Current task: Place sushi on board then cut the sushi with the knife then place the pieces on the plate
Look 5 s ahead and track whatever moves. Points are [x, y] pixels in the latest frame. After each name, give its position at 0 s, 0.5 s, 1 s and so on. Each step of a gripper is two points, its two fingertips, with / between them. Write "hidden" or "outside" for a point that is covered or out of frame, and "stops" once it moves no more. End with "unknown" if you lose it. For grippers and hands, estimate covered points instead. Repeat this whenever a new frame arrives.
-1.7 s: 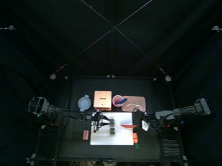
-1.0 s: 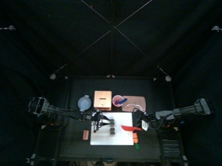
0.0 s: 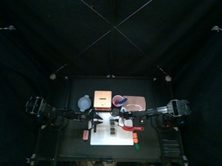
sushi roll piece: [112, 121] [112, 121] [112, 121] [112, 121] [112, 121] [112, 120] [120, 117] [127, 110] [127, 108] stops
right gripper: [114, 120]/[114, 121] [113, 119]/[113, 122] [112, 119]/[112, 123] [111, 119]/[111, 123] [111, 119]/[111, 122] [112, 119]/[112, 122] [119, 116]/[119, 119] [126, 109]/[126, 112] [127, 107]/[127, 110] [124, 108]/[124, 112] [119, 113]/[120, 117]

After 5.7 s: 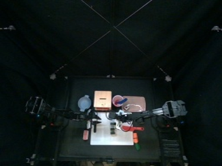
sushi roll piece: [112, 124] [112, 124] [112, 124] [118, 119] [125, 112] [132, 106] stops
right gripper: [113, 120]/[113, 124] [112, 121]/[112, 125] [111, 122]/[112, 126] [117, 117]/[117, 121] [124, 111]/[124, 114] [131, 104]/[131, 107] [128, 110]/[129, 113] [125, 116]/[127, 119] [121, 121]/[123, 125] [115, 126]/[116, 130] [112, 128]/[112, 132]

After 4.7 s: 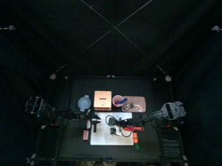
sushi roll piece: [112, 130] [112, 130] [112, 130] [112, 130] [117, 122] [128, 113] [136, 108] [136, 108] [135, 108] hidden [135, 108]
right gripper: [112, 128]/[113, 132] [111, 128]/[112, 132] [111, 128]/[112, 132] [111, 128]/[112, 131] [116, 121]/[117, 124] [127, 112]/[127, 114] [135, 106]/[135, 109] [136, 106]/[135, 109] [134, 106]/[134, 110] [124, 118]/[127, 121] [116, 128]/[119, 132]

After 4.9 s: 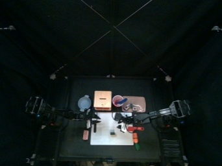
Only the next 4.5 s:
sushi roll piece: [112, 133] [112, 133] [112, 133] [114, 133] [121, 122] [133, 111] [136, 107] stops
right gripper: [117, 127]/[120, 131] [112, 132]/[114, 137] [111, 132]/[113, 136] [113, 131]/[114, 134] [119, 121]/[120, 124] [132, 110]/[132, 112] [135, 106]/[135, 109] [137, 104]/[137, 107] [136, 103]/[137, 107] [136, 100]/[135, 105]

